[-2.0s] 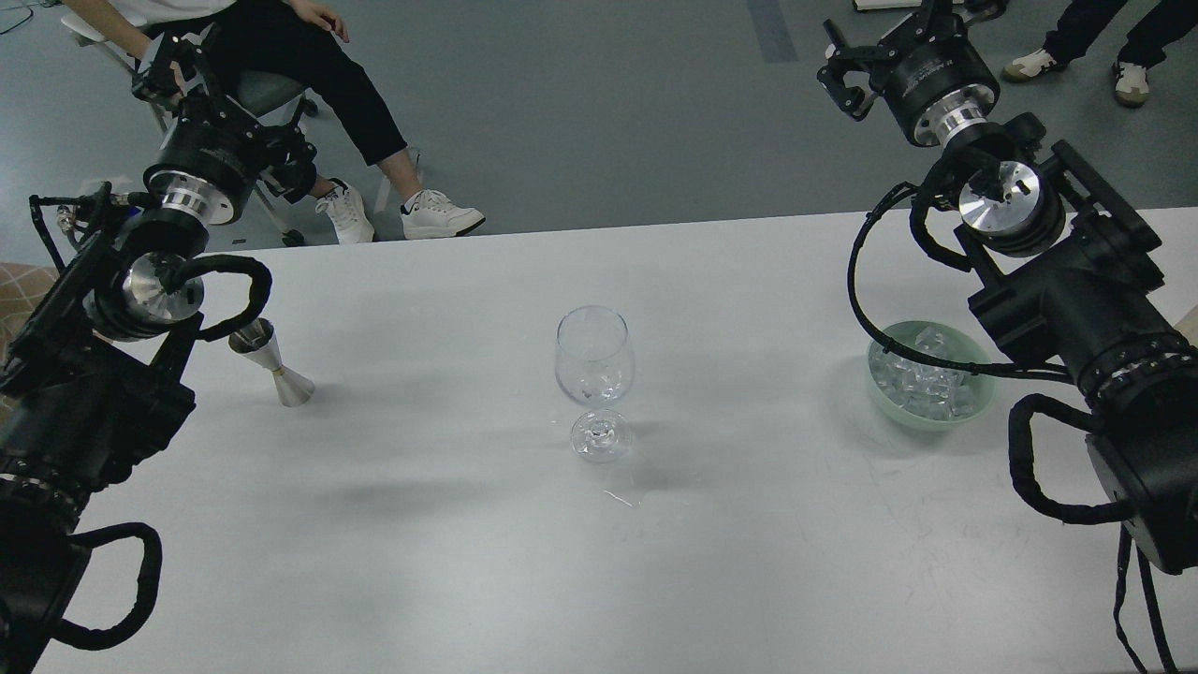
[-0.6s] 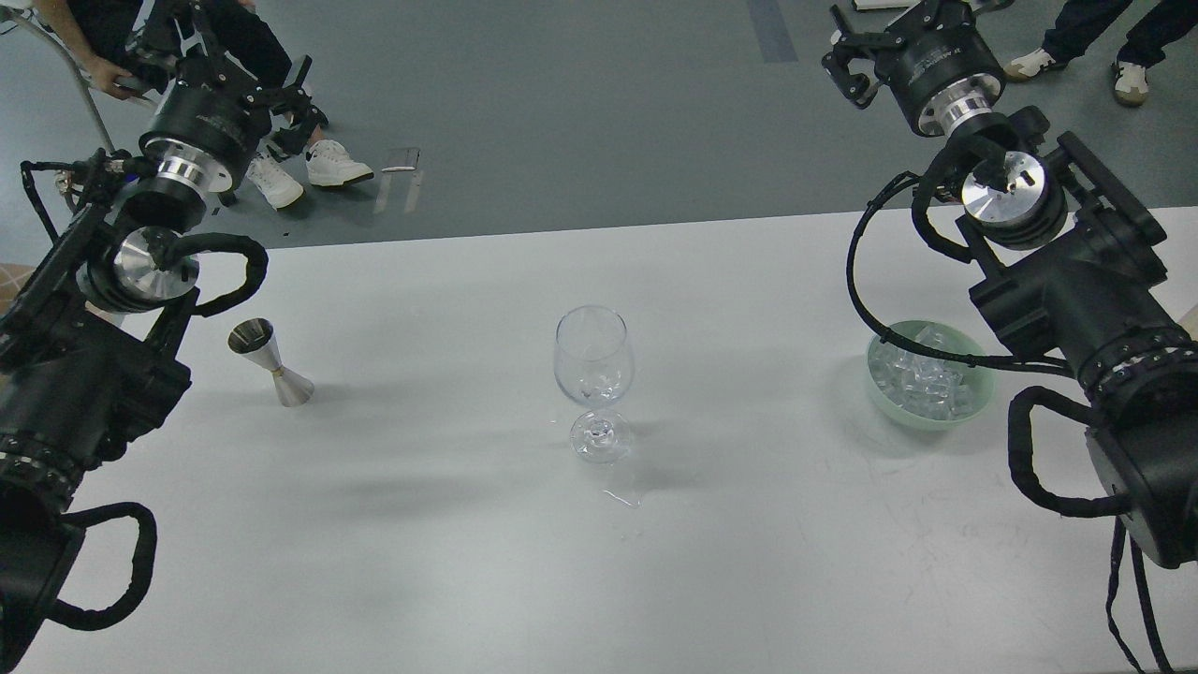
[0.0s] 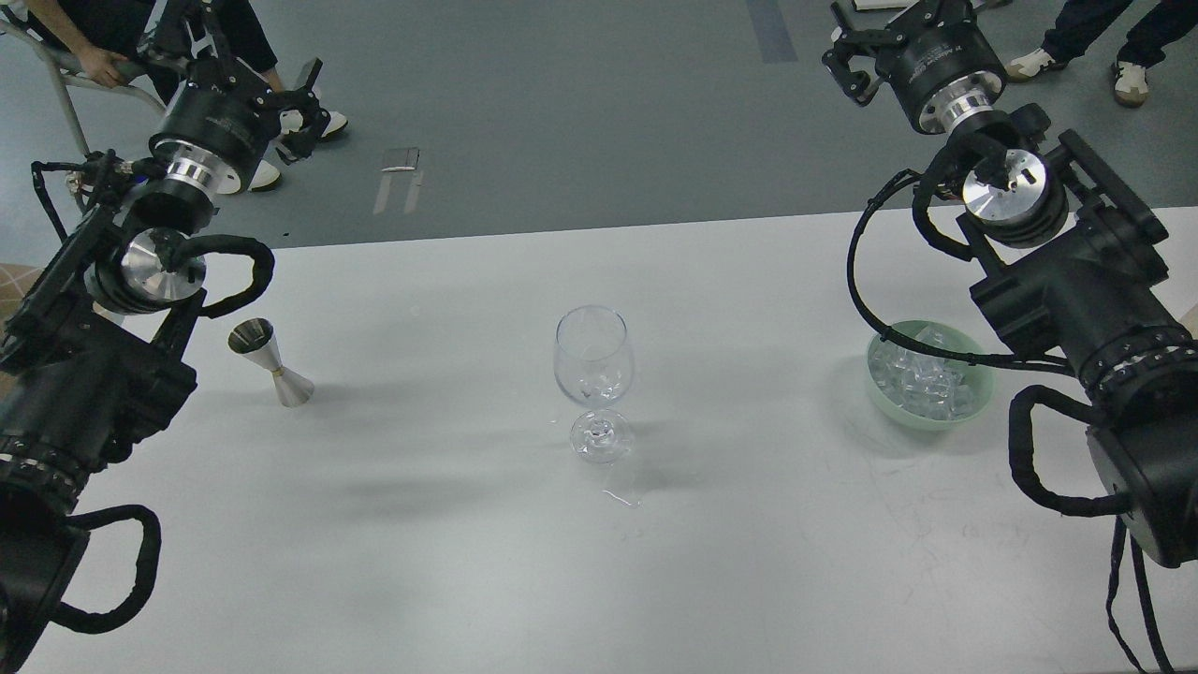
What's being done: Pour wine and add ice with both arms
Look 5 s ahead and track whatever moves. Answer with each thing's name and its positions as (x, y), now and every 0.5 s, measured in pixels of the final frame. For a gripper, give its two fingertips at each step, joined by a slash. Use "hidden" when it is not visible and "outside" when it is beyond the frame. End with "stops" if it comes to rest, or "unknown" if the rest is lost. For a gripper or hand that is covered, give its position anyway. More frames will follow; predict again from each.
robot's left gripper: outside/(309, 56) outside/(308, 63) (286, 18)/(356, 98) (252, 73)/(317, 160) (155, 154)/(247, 229) (128, 201)/(229, 261) (136, 243)/(240, 282) (190, 302)/(271, 325) (210, 326)/(291, 345) (210, 374)/(291, 385) (215, 390)/(290, 395)
robot's right gripper: outside/(841, 5) outside/(841, 8) outside/(843, 16) outside/(847, 29) outside/(857, 42) outside/(858, 41) outside/(861, 46) outside/(863, 56) outside/(862, 61) (946, 4)/(862, 69) (945, 8)/(862, 73)

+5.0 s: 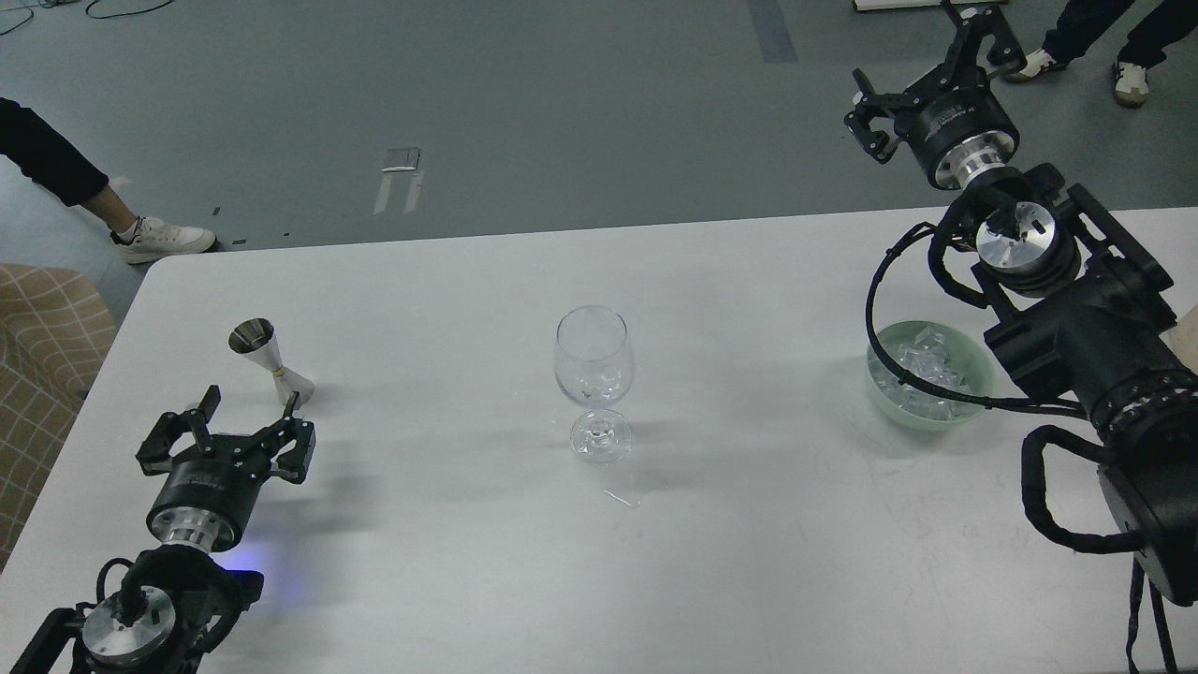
steel jigger: (271, 361) (271, 361) (271, 361) (271, 361) (271, 361) (271, 361) (271, 361) (271, 361) (266, 360) (262, 348) (260, 333)
robot's left gripper: (214, 391)/(290, 396) (233, 394)/(305, 400) (223, 374)/(295, 378) (233, 363)/(289, 365) (235, 366)/(295, 368) (243, 358)/(301, 360) (244, 350)/(298, 352) (249, 346)/(292, 347) (256, 346)/(282, 346) (262, 340)/(276, 341) (262, 330)/(275, 331)

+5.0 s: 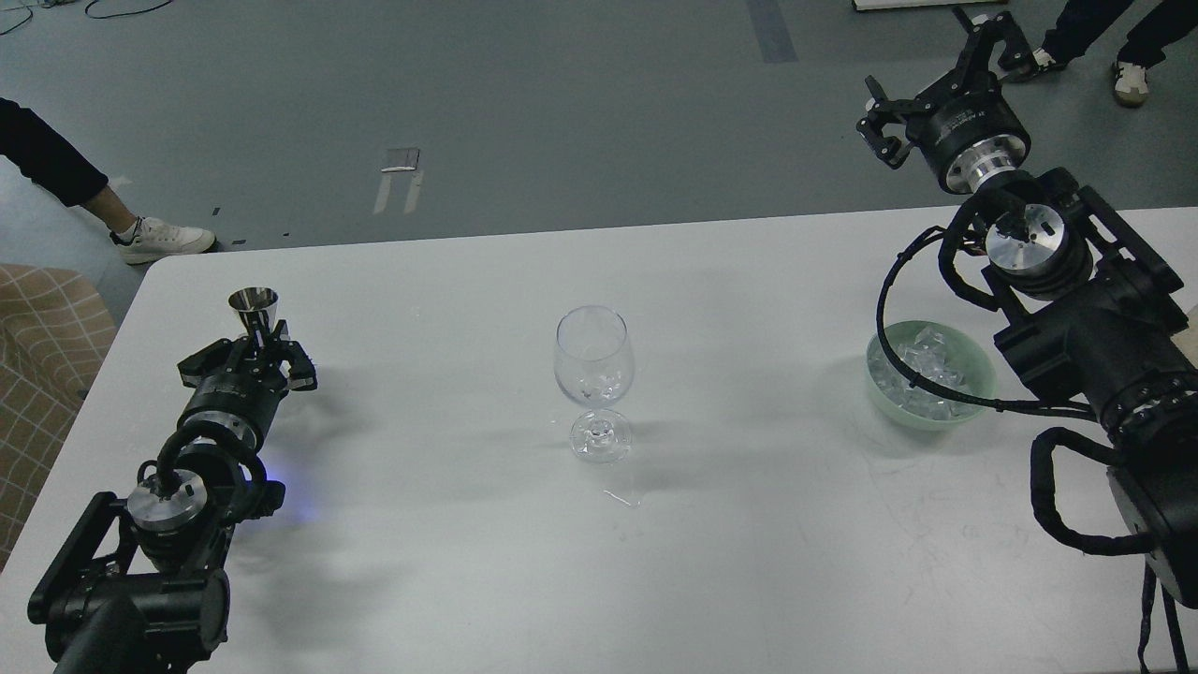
steel jigger: (260, 331) (270, 287) (310, 254) (350, 222) (426, 232) (473, 251) (495, 264) (513, 282) (520, 297) stops
robot's left gripper: (263, 327)/(276, 328) (279, 275)/(286, 276) (326, 252)/(326, 252) (366, 205)/(366, 205) (447, 216)/(447, 216) (507, 239)/(507, 239) (516, 243)/(516, 243) (536, 260)/(536, 260) (545, 272)/(545, 272) stops
robot's right gripper: (955, 16)/(874, 80) (959, 15)/(877, 80) (965, 16)/(882, 81) (966, 18)/(884, 83) (974, 25)/(891, 89) stops

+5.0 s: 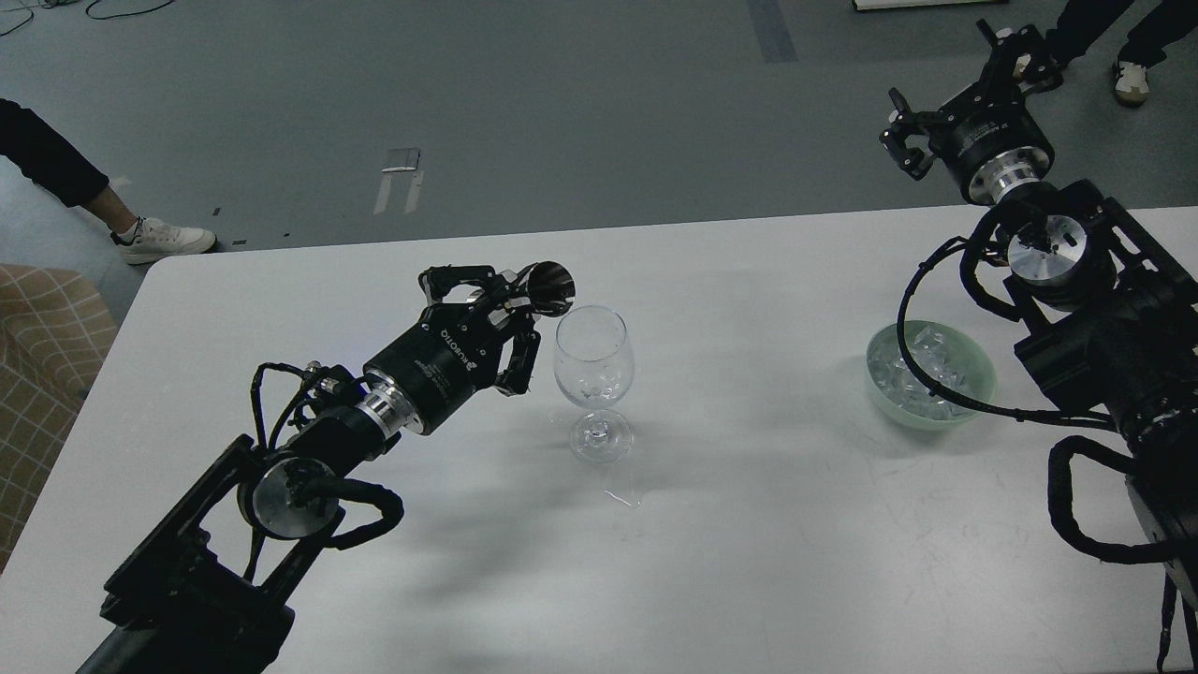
steel jigger: (517, 303) (520, 305) (519, 303) (528, 303) (554, 305) (545, 294) (545, 292) (543, 287) stops
robot's left gripper: (540, 275)/(540, 275) (541, 278)/(541, 278) (537, 277)/(537, 277) (543, 274)/(543, 274) (571, 279)/(571, 279) (558, 267)/(558, 267) (559, 267)/(559, 267) (557, 258)/(557, 258) (555, 255)/(555, 255) stops

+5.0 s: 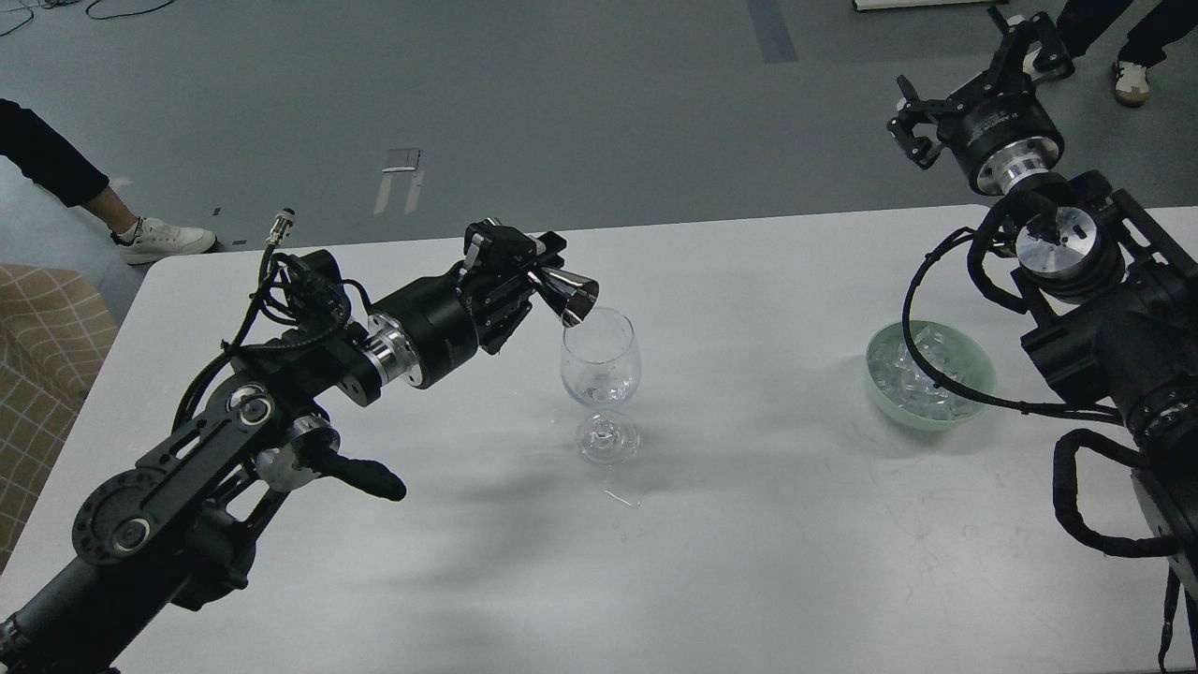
steel jigger: (543, 277) (532, 264) (538, 261) (541, 250) (544, 255) (550, 265) (531, 236) (495, 196) (369, 146) (240, 187) (237, 250)
robot's left gripper: (558, 247)/(558, 247) (549, 234)/(549, 234) (558, 232)/(558, 232) (560, 220)/(560, 220) (562, 225)/(562, 225) (573, 240)/(573, 240) (561, 222)/(561, 222) (515, 157)/(515, 157) (368, 92)/(368, 92) (251, 164)/(251, 164) (243, 245)/(243, 245)

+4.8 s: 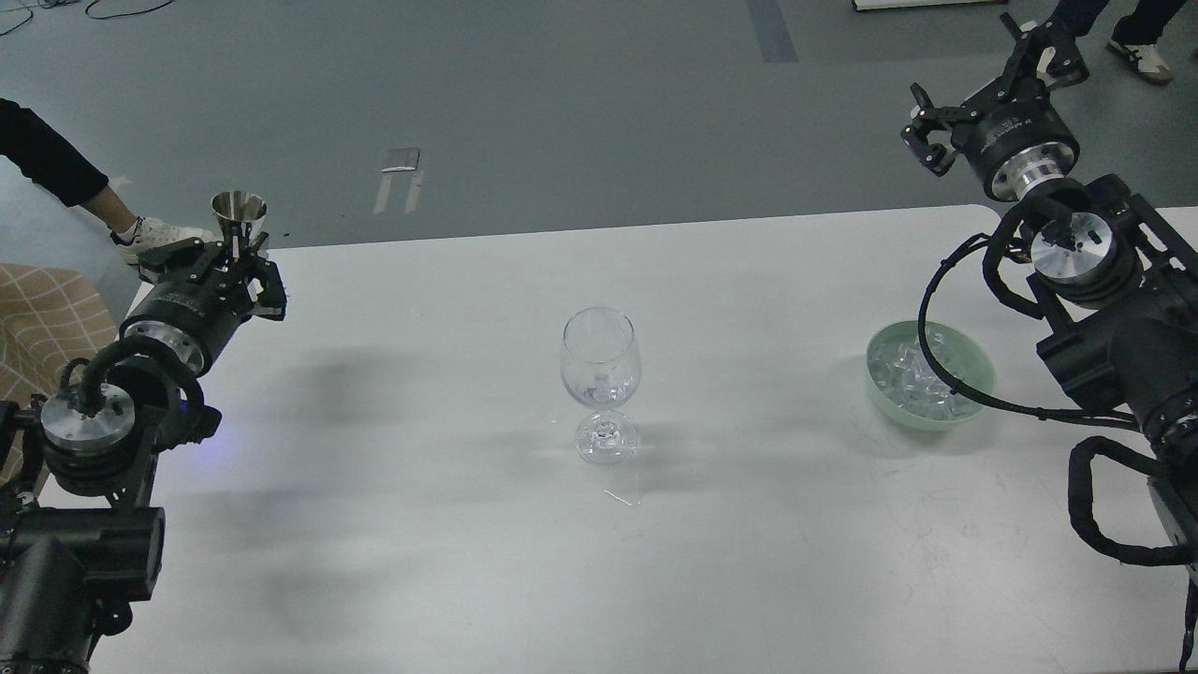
steel jigger: (236, 240) (239, 275) (248, 307) (264, 324) (270, 331) (272, 333) (274, 336) stops
robot's left gripper: (253, 227)/(253, 227) (231, 270)/(231, 270) (259, 310)/(259, 310) (275, 314)/(275, 314) (278, 325)/(278, 325) (278, 327)/(281, 327) (276, 333)/(287, 334) (275, 330)/(296, 332) (270, 326)/(301, 329) (256, 327)/(311, 333) (244, 330)/(319, 339)

